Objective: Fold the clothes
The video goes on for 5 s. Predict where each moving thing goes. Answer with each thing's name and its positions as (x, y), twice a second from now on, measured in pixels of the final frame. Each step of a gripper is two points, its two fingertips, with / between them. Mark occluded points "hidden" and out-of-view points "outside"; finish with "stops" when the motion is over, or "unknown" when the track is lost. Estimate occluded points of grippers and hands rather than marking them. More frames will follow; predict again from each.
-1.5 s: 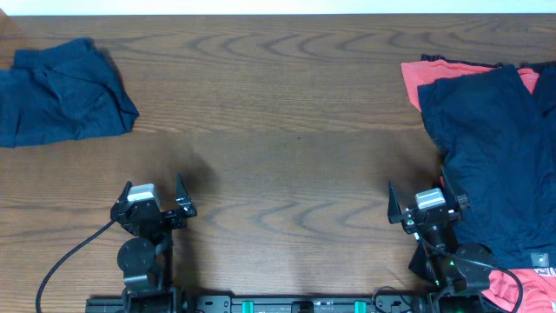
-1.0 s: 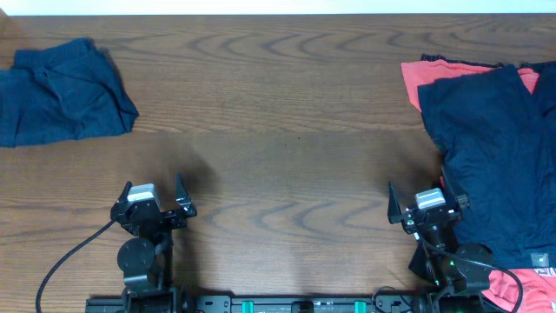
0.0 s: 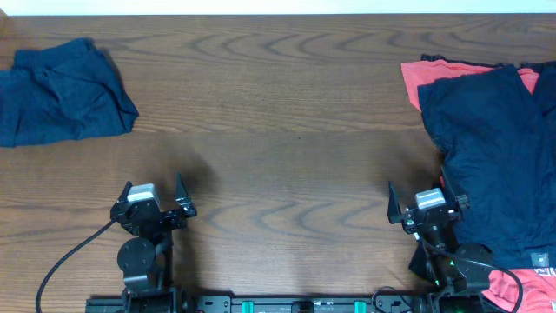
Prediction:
robot's left gripper: (132, 182)/(178, 174) (132, 182)/(178, 174) (132, 182)/(178, 174) (132, 182)/(178, 174) (132, 182)/(178, 174) (132, 182)/(178, 174) (133, 182)/(178, 174) (143, 186)/(186, 178) (163, 146)/(203, 143) (217, 144)/(251, 147) (222, 157)/(250, 157)
robot's right gripper: (393, 182)/(441, 167) (393, 182)/(441, 167) (393, 182)/(441, 167) (393, 182)/(441, 167) (393, 182)/(441, 167) (393, 180)/(439, 170) (393, 178)/(435, 173) (386, 183)/(425, 183) (384, 168)/(425, 172) (384, 168)/(426, 172) (395, 180)/(438, 188)

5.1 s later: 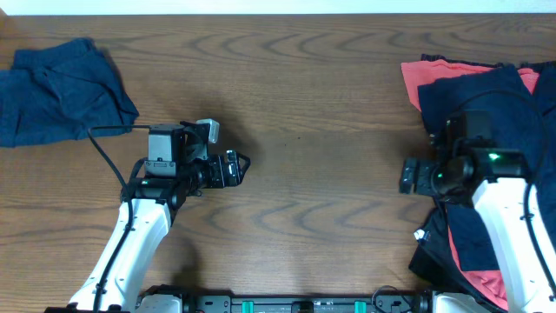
robot's left gripper: (220, 161)/(250, 161) (226, 164)/(255, 166) (227, 163)/(256, 165) (228, 166)/(256, 168) (228, 165)/(257, 167) (228, 164)/(256, 167) (228, 163)/(256, 166) (229, 162)/(256, 165) stops
robot's right gripper: (402, 181)/(446, 191) (419, 165)/(465, 177) (423, 165)/(469, 178) (447, 176)/(488, 200) (428, 172)/(465, 194) (432, 172)/(468, 196) (439, 176)/(466, 197) (441, 181)/(450, 188) (444, 185)/(444, 185) (434, 172)/(434, 172) (417, 149)/(418, 149)

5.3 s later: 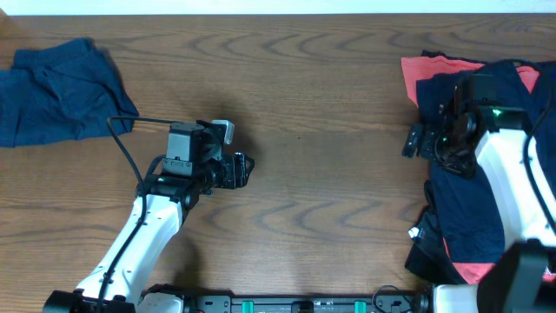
navy blue shorts: (498, 160) (498, 160) (498, 160) (497, 161) (499, 159) (493, 161) (469, 167) (434, 173) (410, 178) (395, 177) (395, 177)
robot's left gripper: (231, 160)/(254, 163) (231, 160)/(254, 163) (231, 160)/(254, 163) (231, 160)/(254, 163) (231, 160)/(254, 163) (231, 160)/(254, 163) (231, 160)/(254, 163) (231, 160)/(254, 163) (231, 160)/(254, 163) (229, 164)/(257, 166) (263, 154)/(285, 159)
robot's right gripper: (406, 149)/(447, 164) (414, 155)/(452, 171) (433, 164)/(442, 168) (433, 176)/(433, 176) (445, 162)/(445, 162) (452, 147)/(452, 147) (390, 155)/(390, 155) (330, 174)/(330, 174) (301, 188)/(302, 187) (329, 166)/(373, 152) (326, 154)/(371, 140)

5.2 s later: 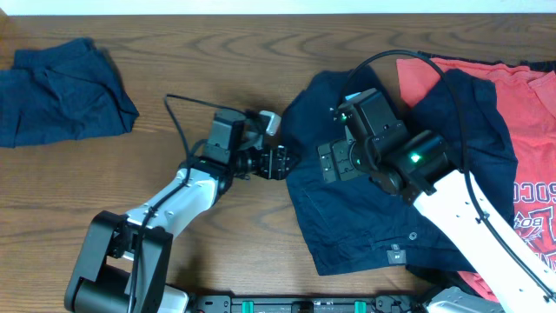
navy blue shorts: (395, 177) (395, 177) (395, 176) (386, 172) (348, 168) (331, 167) (314, 166) (303, 166) stops
robot's left gripper: (279, 151)/(300, 158) (284, 158)/(307, 163) (292, 155)/(302, 156) (286, 143)/(287, 143) (244, 146)/(244, 146) (200, 147)/(201, 147) (189, 163)/(212, 148) (196, 165)/(216, 151) (192, 198)/(216, 189) (211, 226)/(231, 222) (214, 239)/(234, 235)
robot's right gripper: (322, 157)/(367, 142) (333, 152)/(383, 134) (334, 158)/(385, 139) (333, 163)/(383, 144) (333, 163)/(382, 143) (314, 154)/(361, 138) (299, 170)/(342, 163) (302, 178)/(345, 174) (353, 145)/(398, 150) (400, 135)/(444, 147) (396, 171)/(438, 185)

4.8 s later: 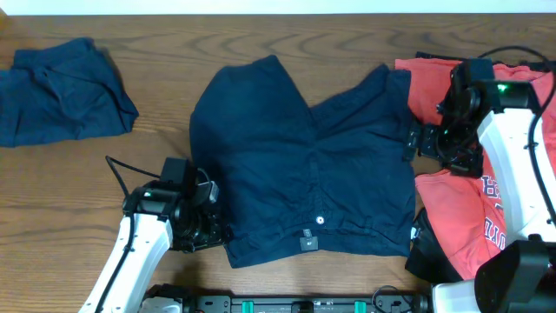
robot's left gripper: (213, 240)/(233, 236) (213, 244)/(235, 240) (214, 250)/(236, 244) (215, 252)/(239, 245) (223, 246)/(247, 237) (235, 249)/(259, 239) (239, 249)/(261, 239) (240, 247)/(262, 237) (241, 246)/(263, 236) (242, 243)/(264, 233) (243, 241)/(265, 232)
robot's right gripper: (406, 157)/(450, 171) (382, 207)/(422, 221) (366, 216)/(401, 226) (365, 214)/(398, 223) (363, 207)/(396, 217) (370, 203)/(399, 212) (379, 203)/(389, 205) (372, 202)/(390, 207) (371, 192)/(378, 194) (368, 145)/(398, 150) (373, 176)/(409, 184)

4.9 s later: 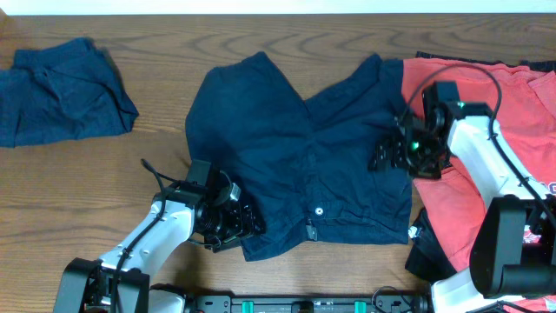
navy blue shorts: (301, 156) (301, 156) (301, 156) (294, 153) (297, 145) (302, 133) (306, 121) (311, 109) (313, 95) (318, 100) (306, 110)
robot's left gripper: (243, 241)/(265, 232) (243, 241)/(265, 232) (243, 241)/(265, 232) (250, 238)/(251, 237) (249, 226)/(250, 226) (247, 200)/(248, 200) (243, 188)/(244, 188) (214, 144)/(215, 144) (194, 108)/(195, 108) (191, 107)/(192, 107) (206, 118)/(208, 118)
robot's right gripper: (372, 167)/(408, 174) (394, 180)/(427, 197) (381, 192)/(399, 200) (379, 198)/(379, 198) (386, 192)/(386, 192) (394, 150)/(394, 150) (406, 109)/(406, 109) (410, 86)/(410, 86) (423, 63)/(423, 63) (427, 69)/(427, 69) (403, 101)/(403, 101)

